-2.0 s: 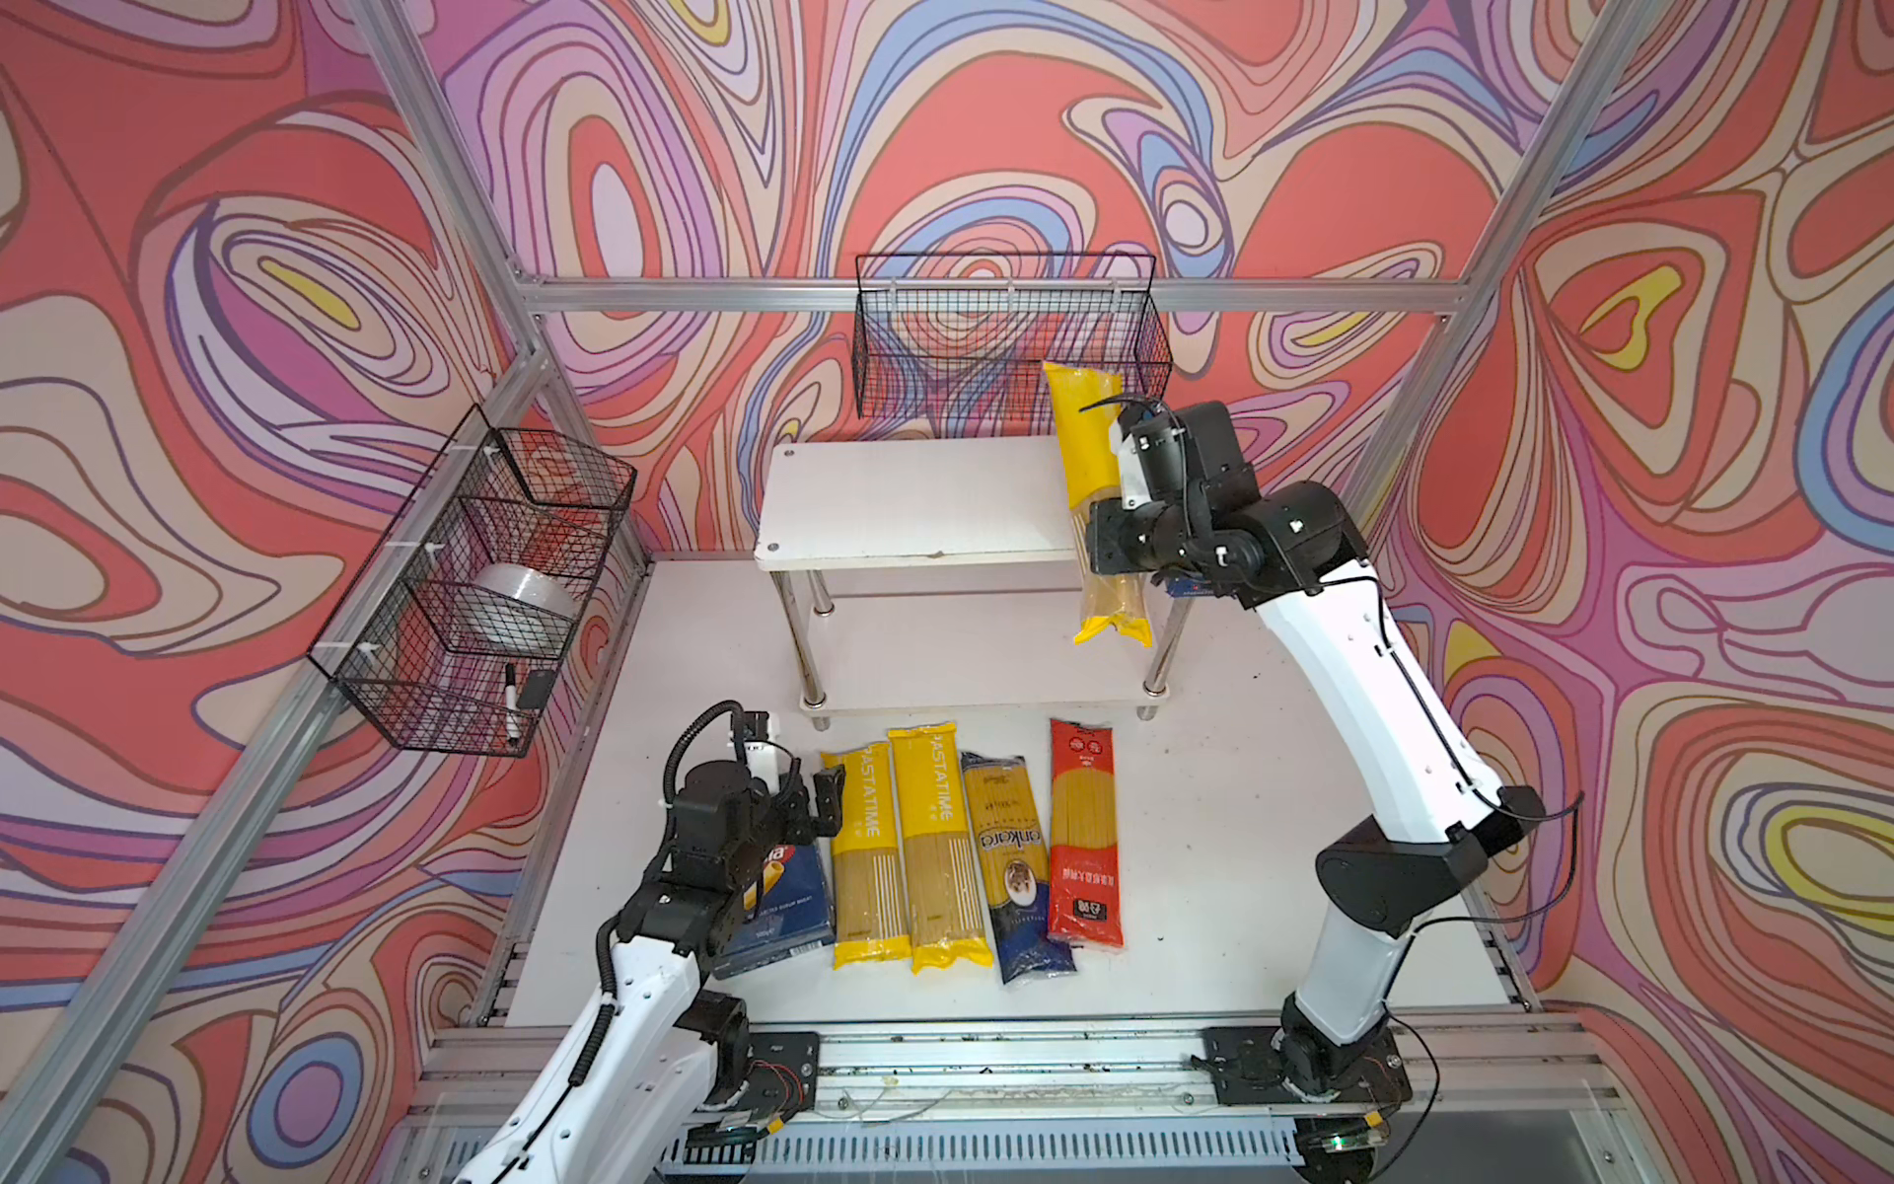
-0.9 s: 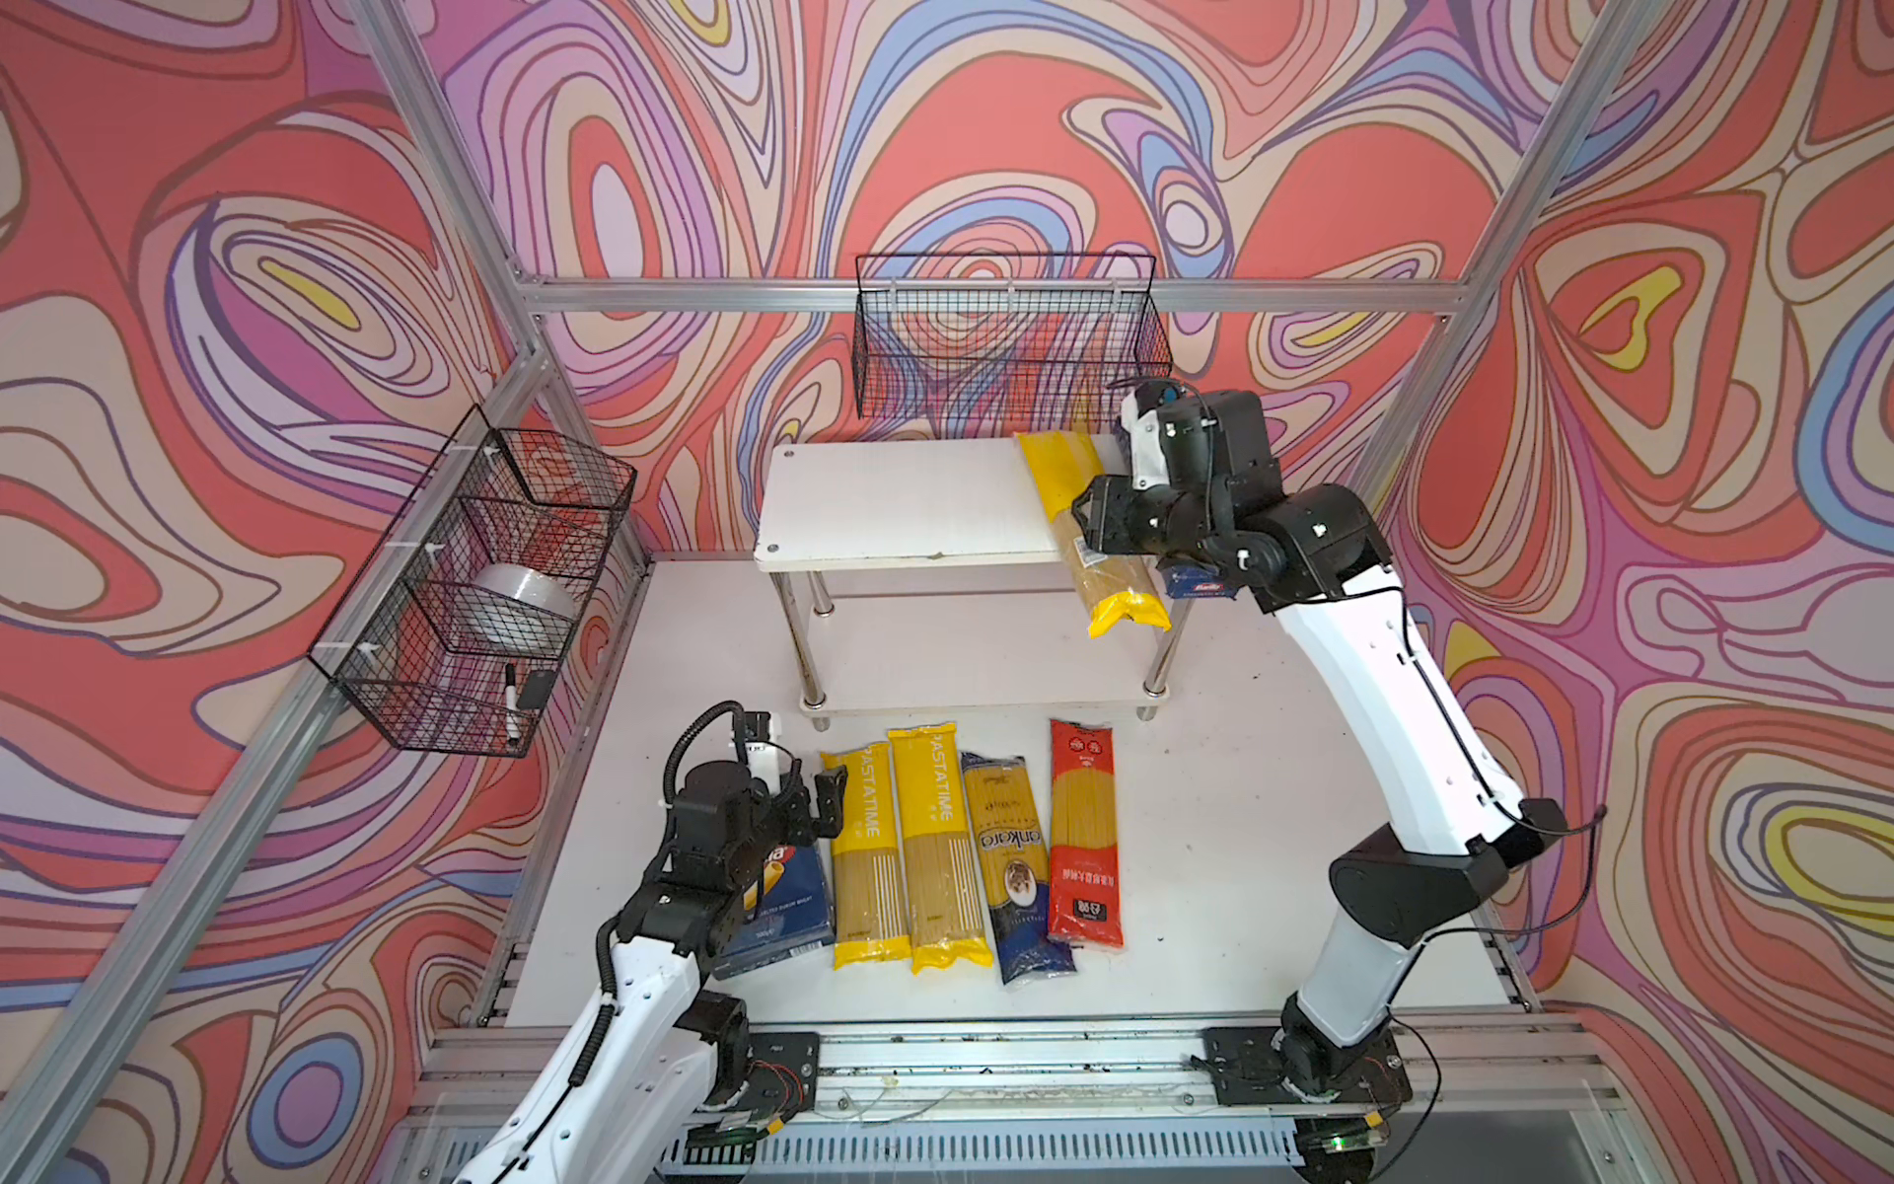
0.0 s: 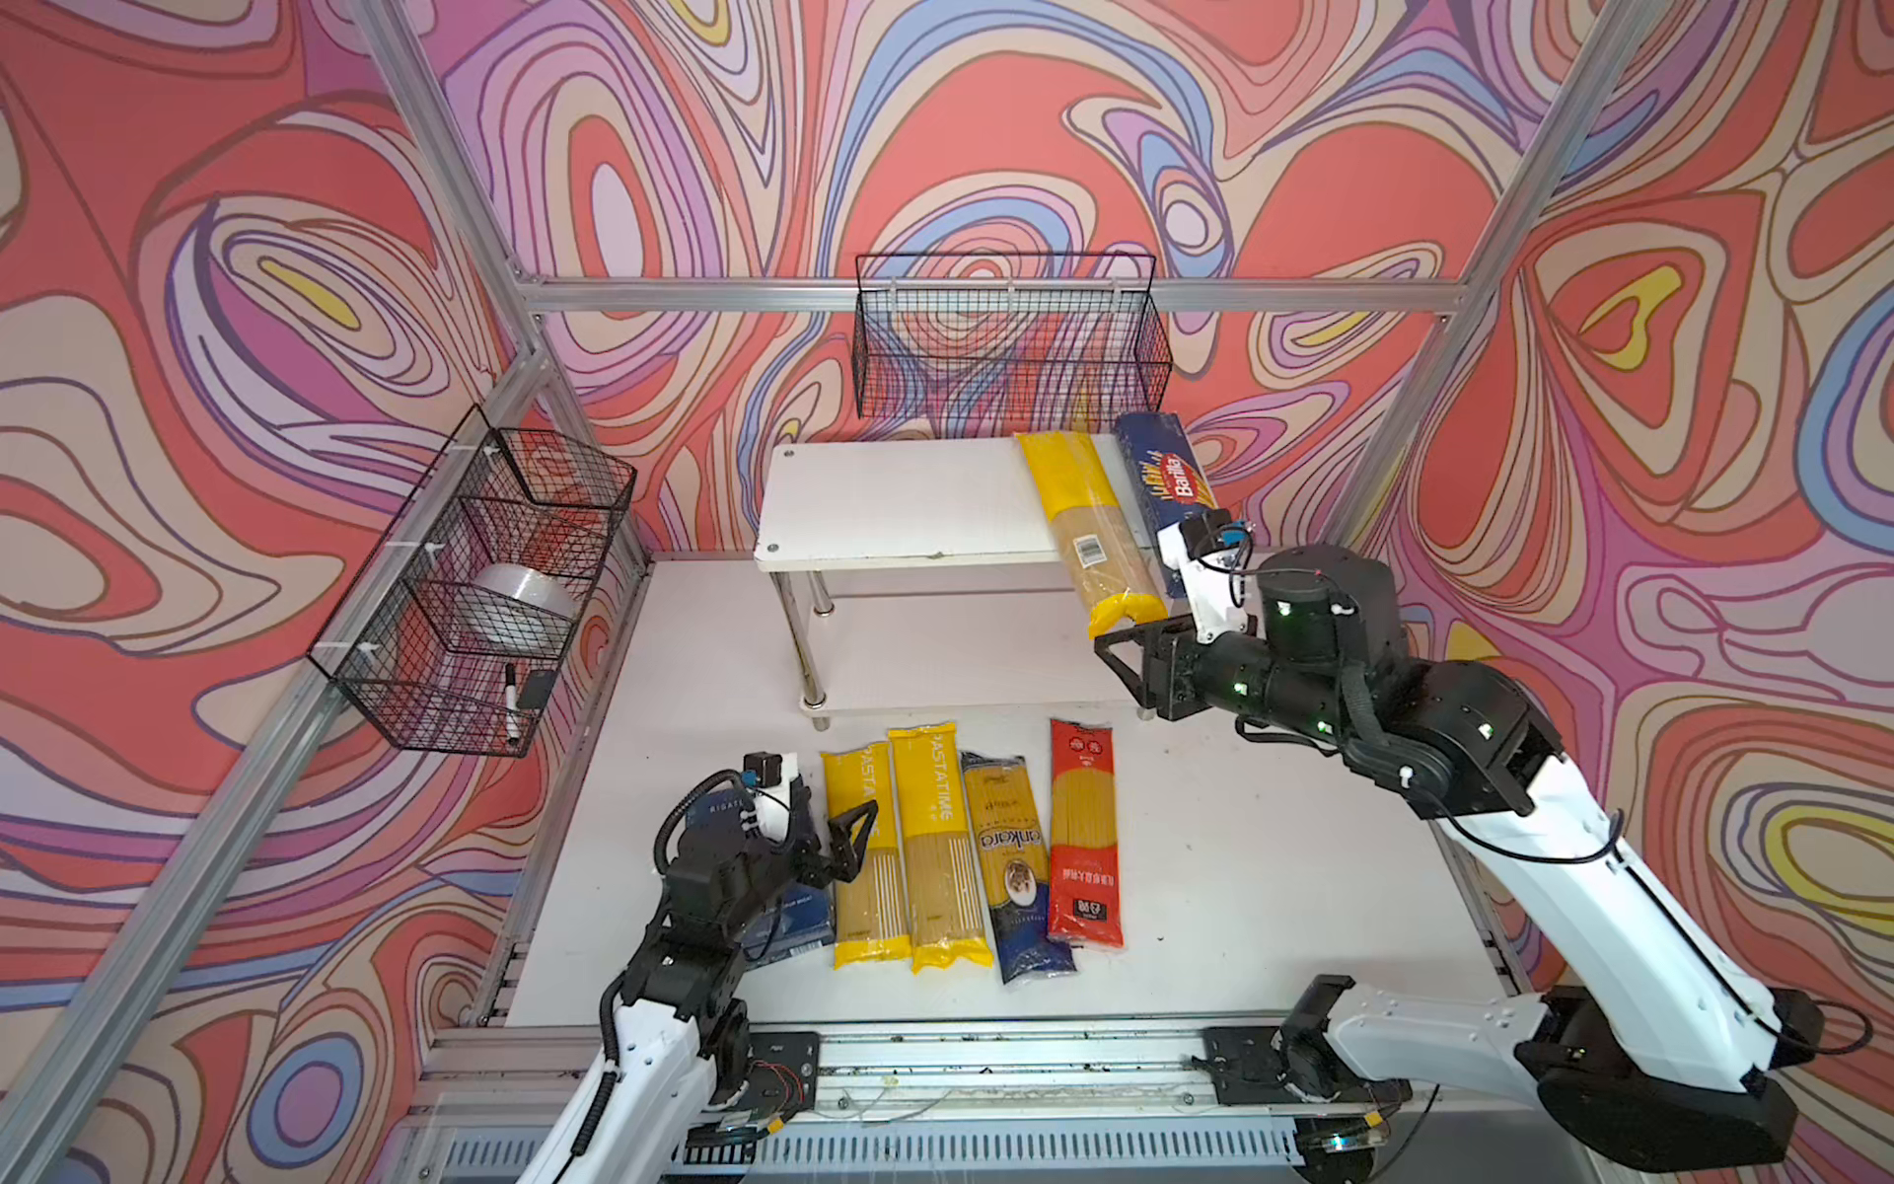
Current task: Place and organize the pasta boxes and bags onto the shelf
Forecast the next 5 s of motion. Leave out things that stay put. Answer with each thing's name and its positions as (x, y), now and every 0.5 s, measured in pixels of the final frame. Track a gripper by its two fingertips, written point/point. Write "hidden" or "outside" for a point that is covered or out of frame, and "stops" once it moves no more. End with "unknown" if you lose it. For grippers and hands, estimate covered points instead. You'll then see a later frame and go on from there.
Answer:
robot's left gripper: (810, 790)/(873, 805) (806, 786)/(871, 801) (795, 783)/(862, 797) (794, 786)/(861, 798) (788, 782)/(857, 795) stops
robot's right gripper: (1097, 644)/(1129, 635) (1083, 638)/(1115, 631) (1065, 626)/(1098, 620) (1049, 616)/(1083, 609) (1046, 629)/(1088, 617) (1087, 753)/(1125, 735) (1098, 813)/(1138, 809) (1115, 836)/(1159, 842) (1080, 842)/(1135, 848) (1057, 839)/(1119, 845) (1053, 849)/(1119, 854)

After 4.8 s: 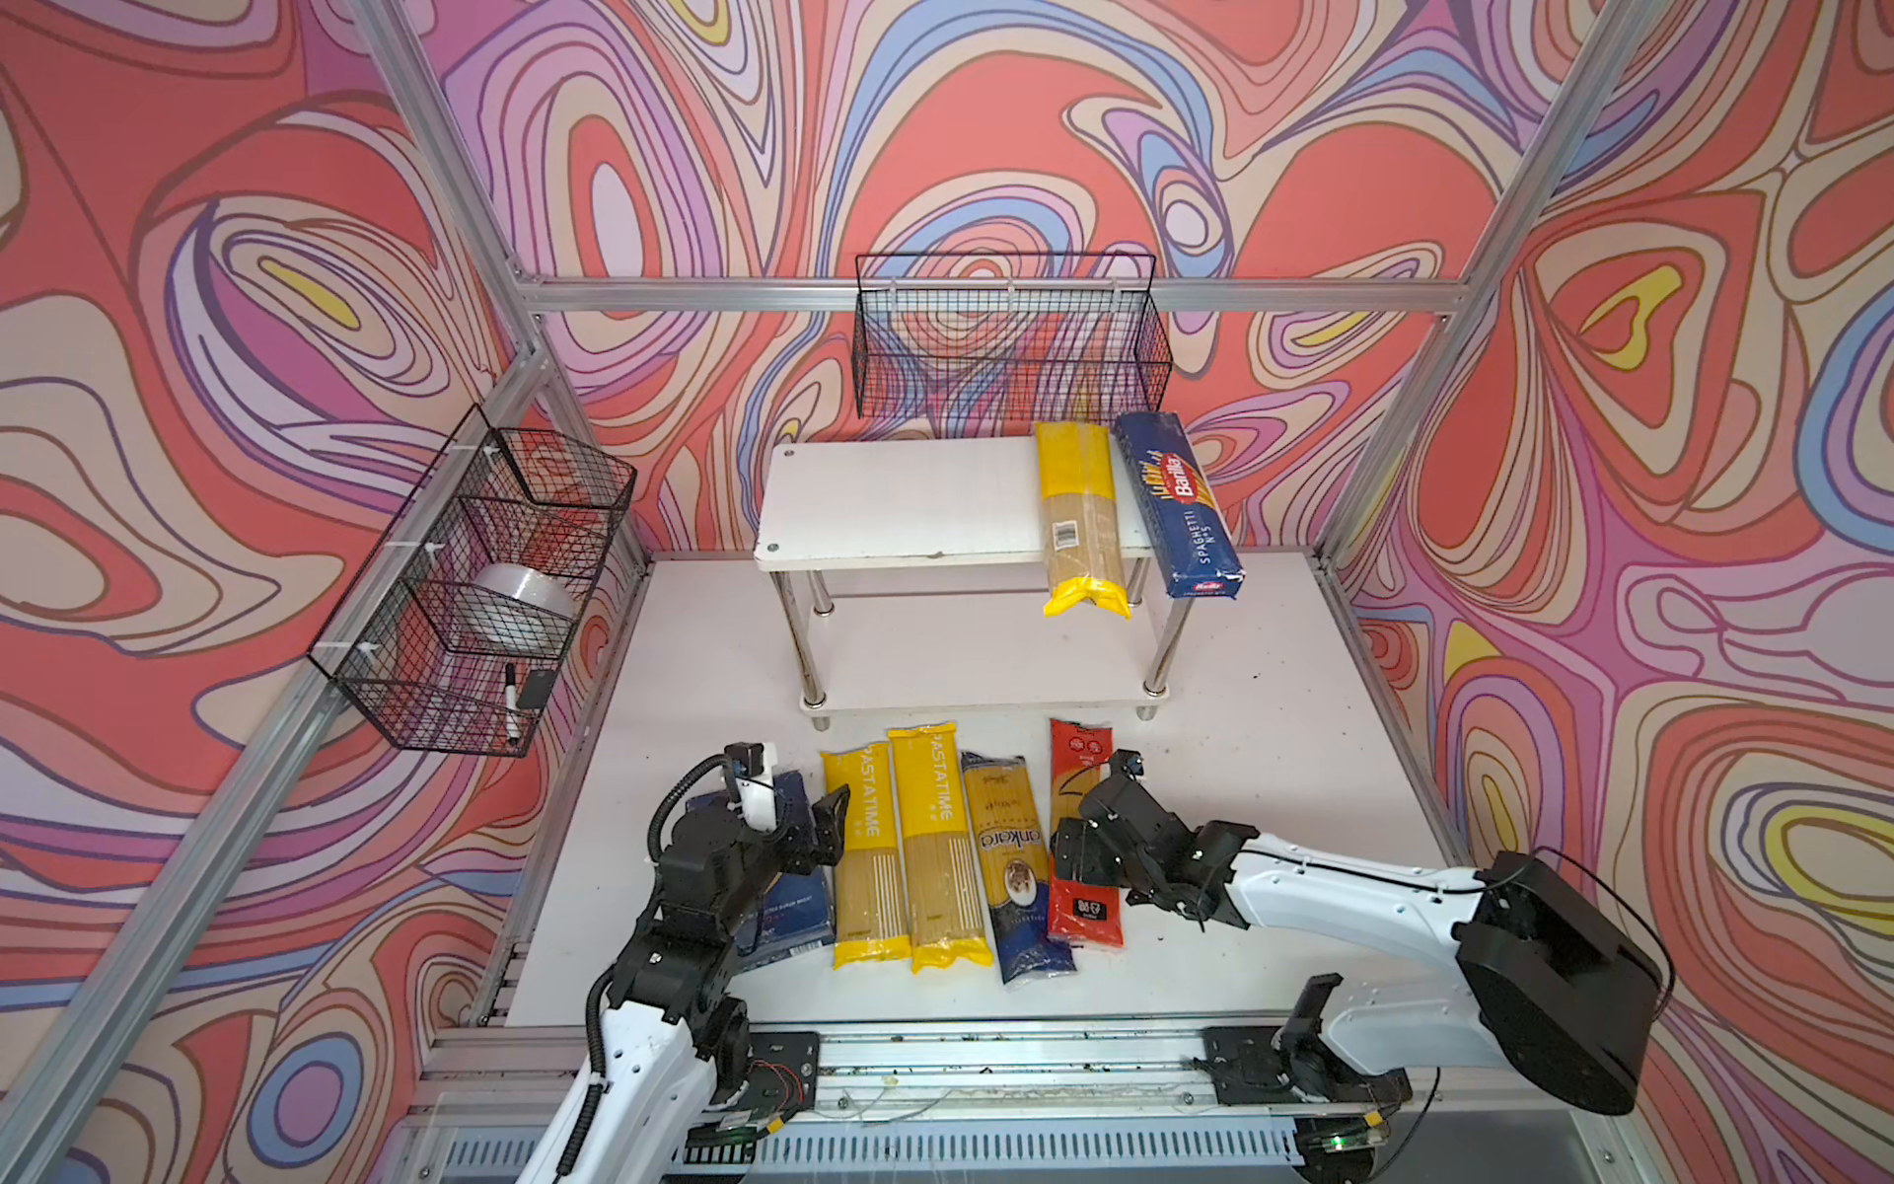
red spaghetti bag: (1083, 832) (1083, 832) (1098, 835) (1098, 835) (1101, 838) (1106, 844) (1111, 850) (1111, 852) (1077, 844) (1030, 826) (1001, 788)
robot's right gripper: (1053, 844)/(1119, 849) (1048, 845)/(1114, 850) (1076, 859)/(1143, 864) (1067, 855)/(1133, 855) (1076, 855)/(1126, 855) (1084, 863)/(1120, 865) (1101, 873)/(1123, 875) (1108, 879)/(1123, 880) (1081, 859)/(1094, 858) (1015, 859)/(1027, 853) (1005, 828)/(1018, 821)

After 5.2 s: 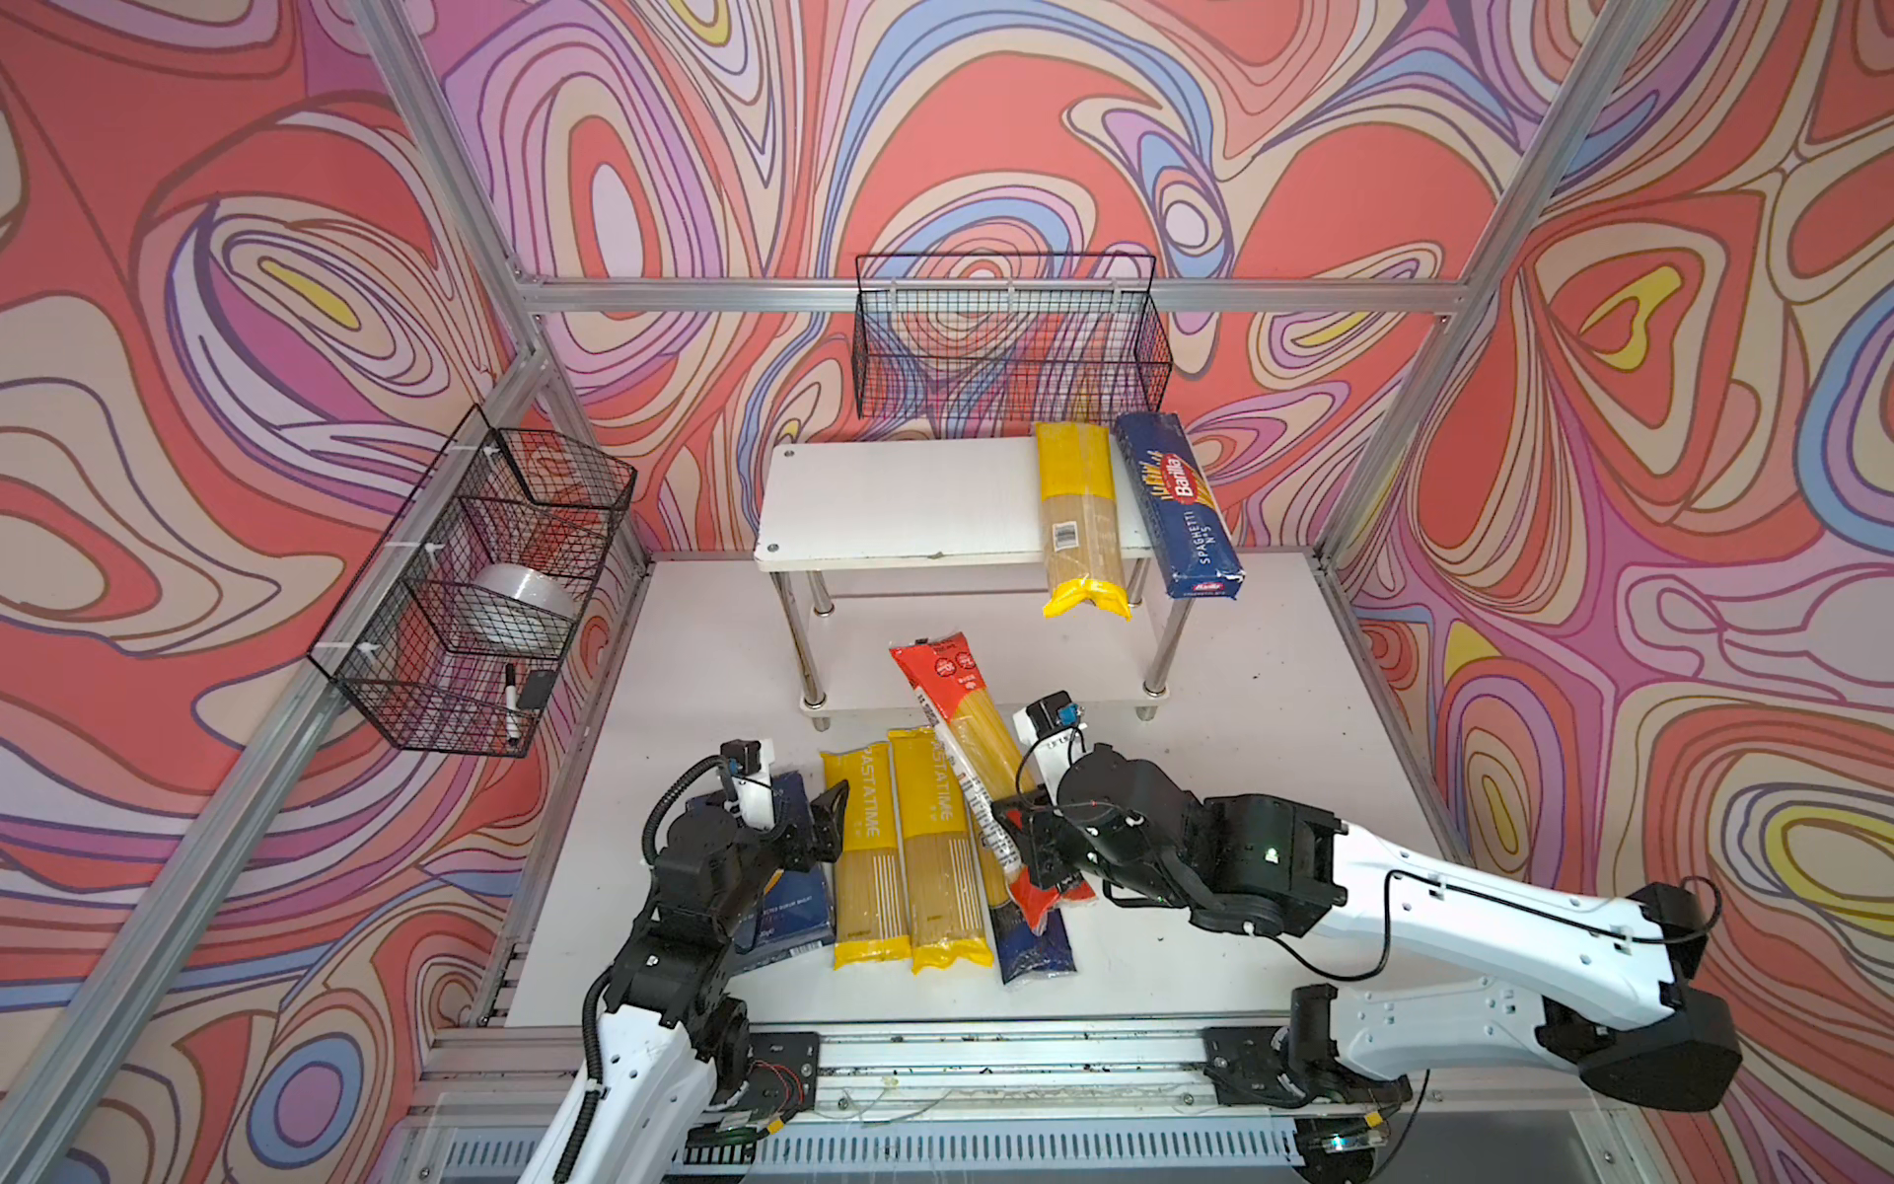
red spaghetti bag: (991, 776) (991, 716) (974, 642) (979, 594) (977, 552) (978, 519) (983, 505) (990, 498) (997, 508) stops
robot's right gripper: (996, 806)/(1009, 800) (995, 751)/(1010, 745) (982, 680)/(997, 674) (981, 621)/(997, 616) (980, 571)/(996, 568) (982, 545)/(997, 542) (984, 537)/(999, 535) (988, 527)/(1006, 526) (1002, 490)/(1028, 490) (998, 482)/(1031, 483) (1035, 573)/(1069, 560)

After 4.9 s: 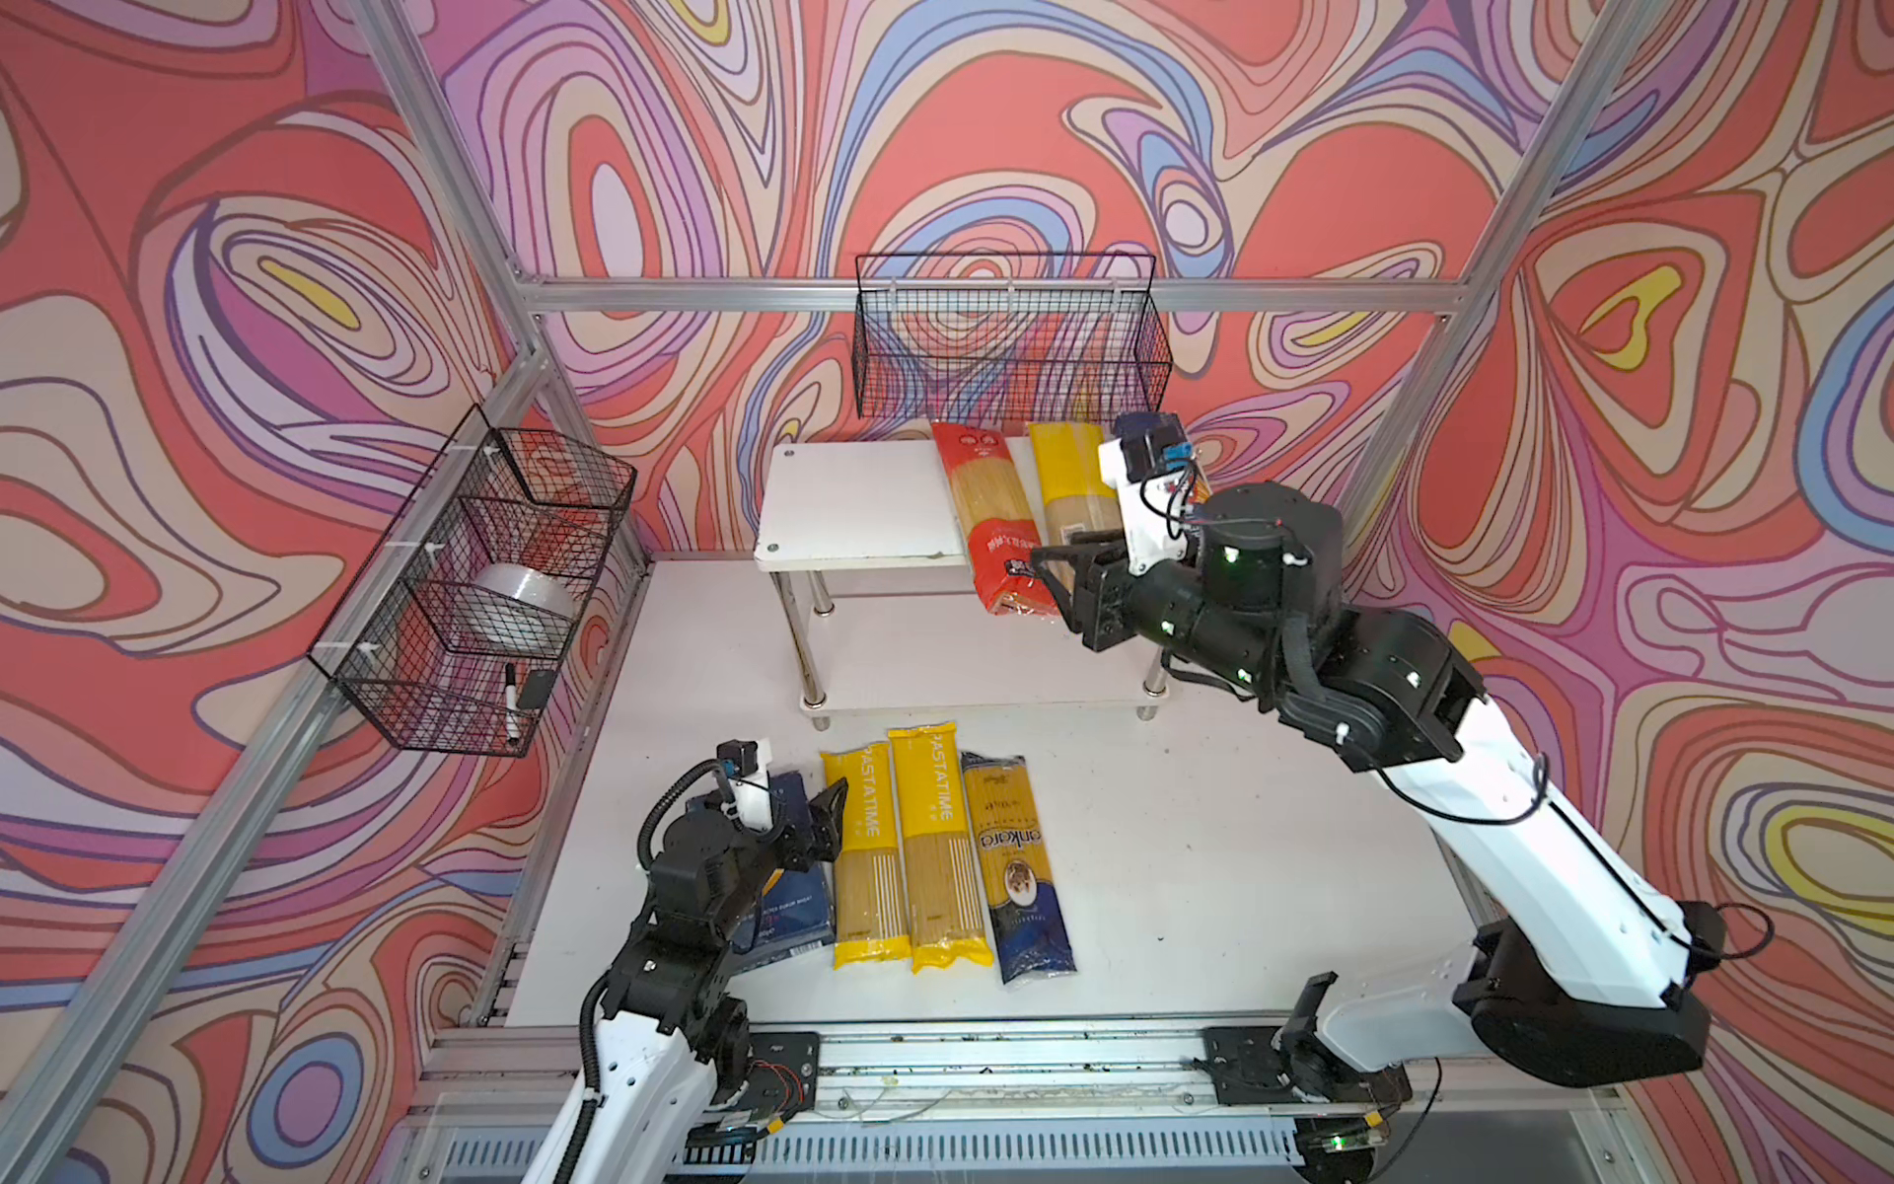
robot's right gripper: (1034, 556)/(1068, 544) (1012, 632)/(1045, 612) (981, 625)/(1015, 605) (970, 611)/(1004, 592) (937, 605)/(971, 587) (958, 599)/(997, 581) (992, 641)/(1035, 617) (1030, 761)/(1072, 739) (1060, 820)/(1110, 811) (1046, 851)/(1102, 842) (1026, 864)/(1085, 854)

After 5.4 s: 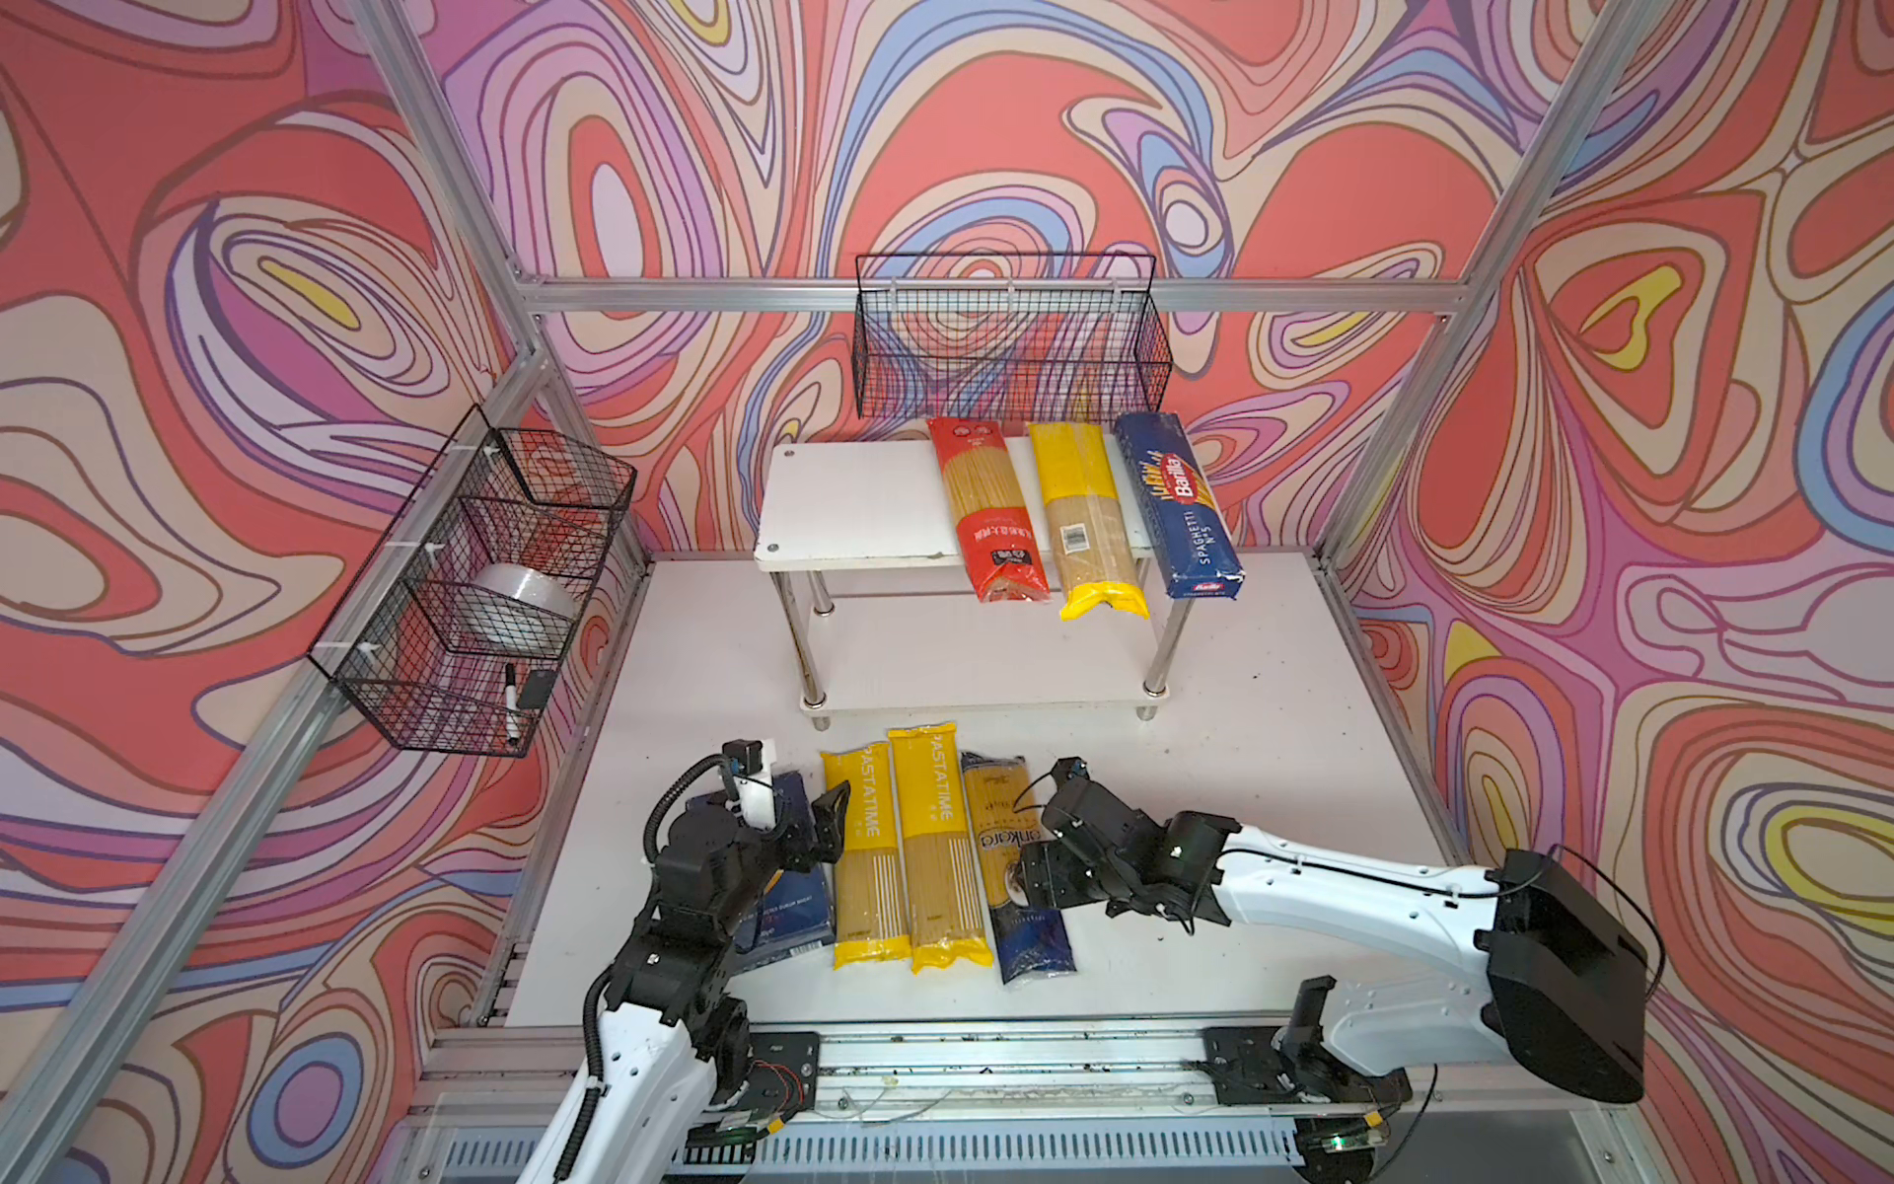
robot's right gripper: (1018, 875)/(1077, 864) (1010, 884)/(1075, 867) (993, 895)/(1061, 878) (988, 897)/(1055, 881) (984, 894)/(1052, 879) (986, 889)/(1046, 875) (994, 886)/(1038, 876) (998, 883)/(1024, 878) stops

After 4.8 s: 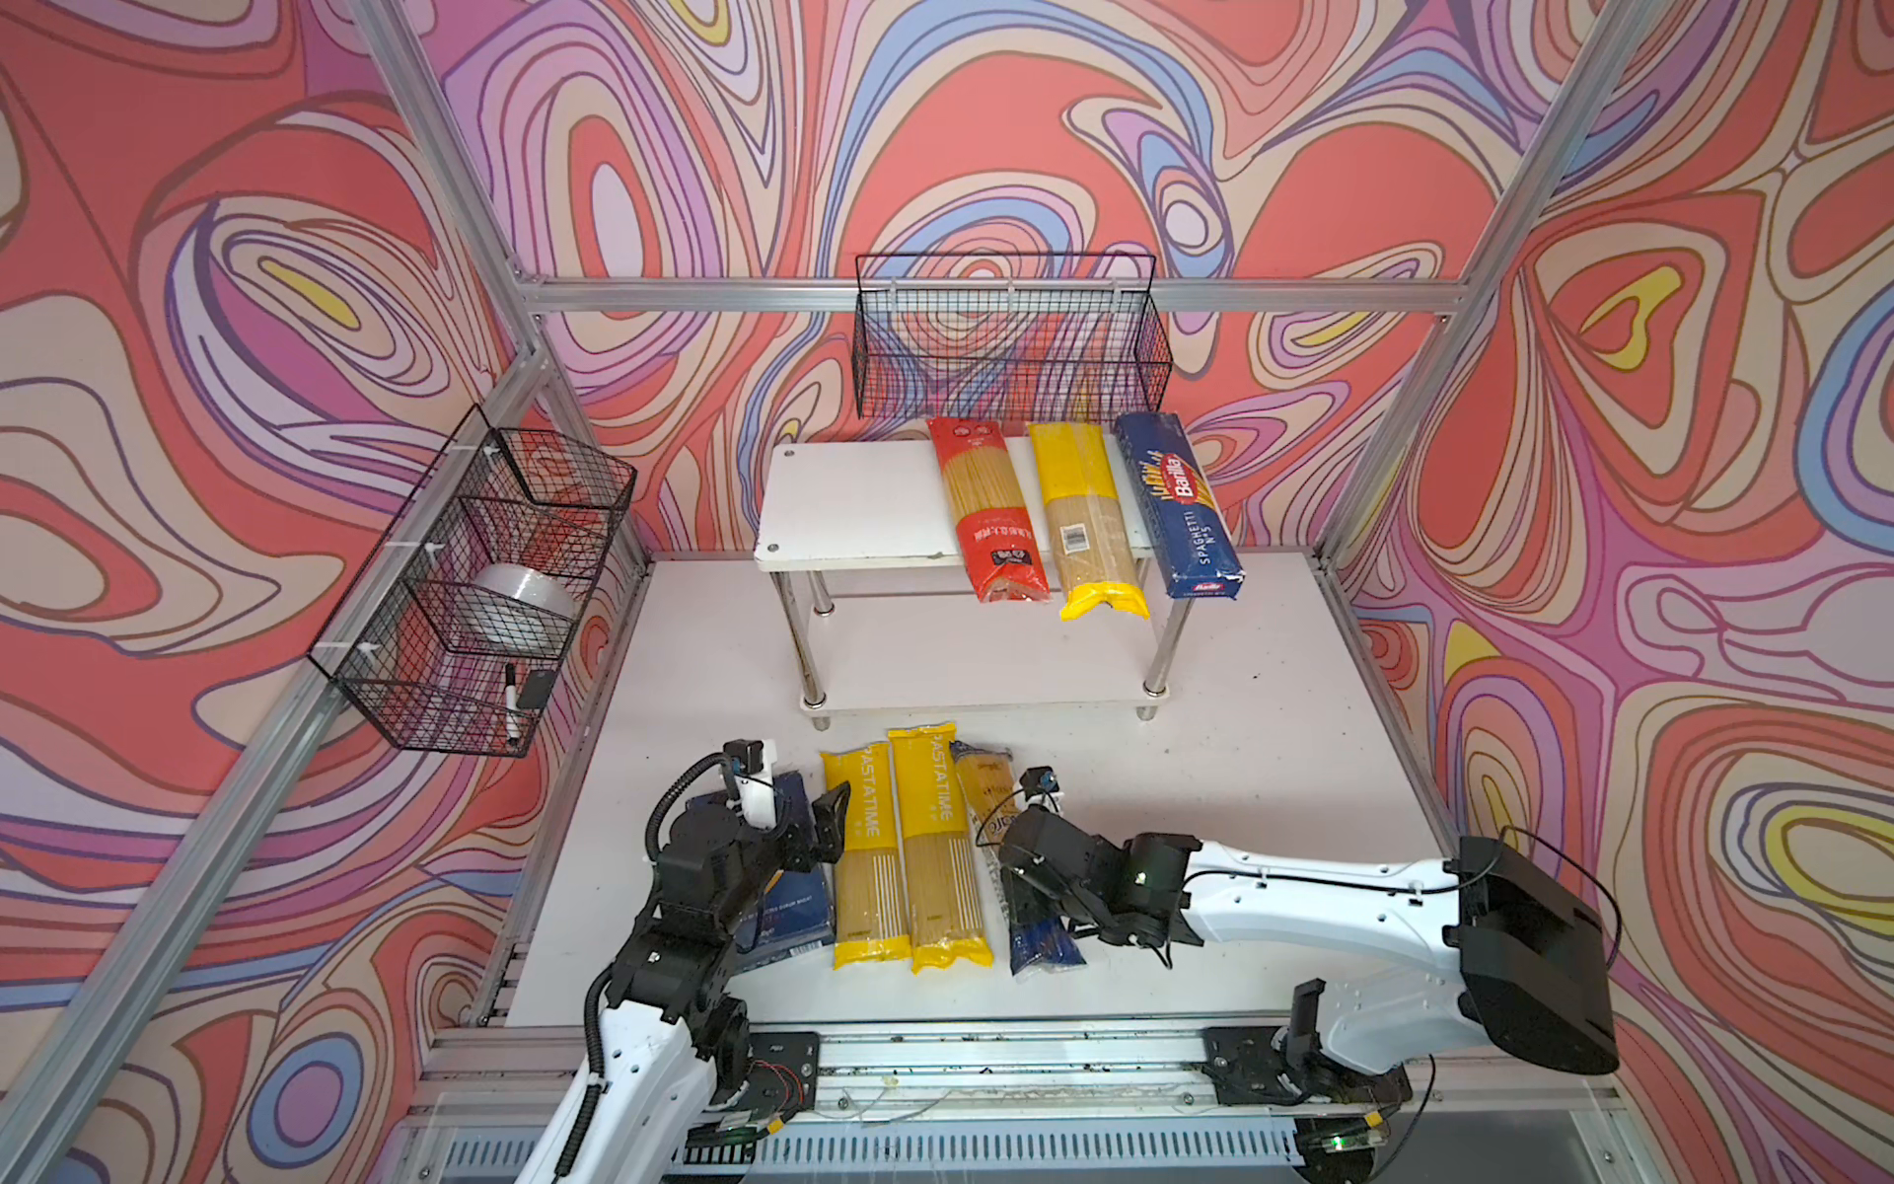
navy and gold spaghetti bag: (1012, 855) (997, 828) (982, 801) (965, 764) (953, 743) (944, 719) (921, 675) (902, 632) (899, 594) (896, 557) (894, 527)
robot's right gripper: (1005, 874)/(1023, 871) (1007, 869)/(1024, 865) (973, 827)/(990, 822) (958, 785)/(975, 778) (953, 764)/(969, 756) (946, 742)/(962, 734) (914, 713)/(930, 705) (913, 650)/(931, 642) (903, 603)/(920, 598) (900, 561)/(917, 557) (893, 541)/(909, 538)

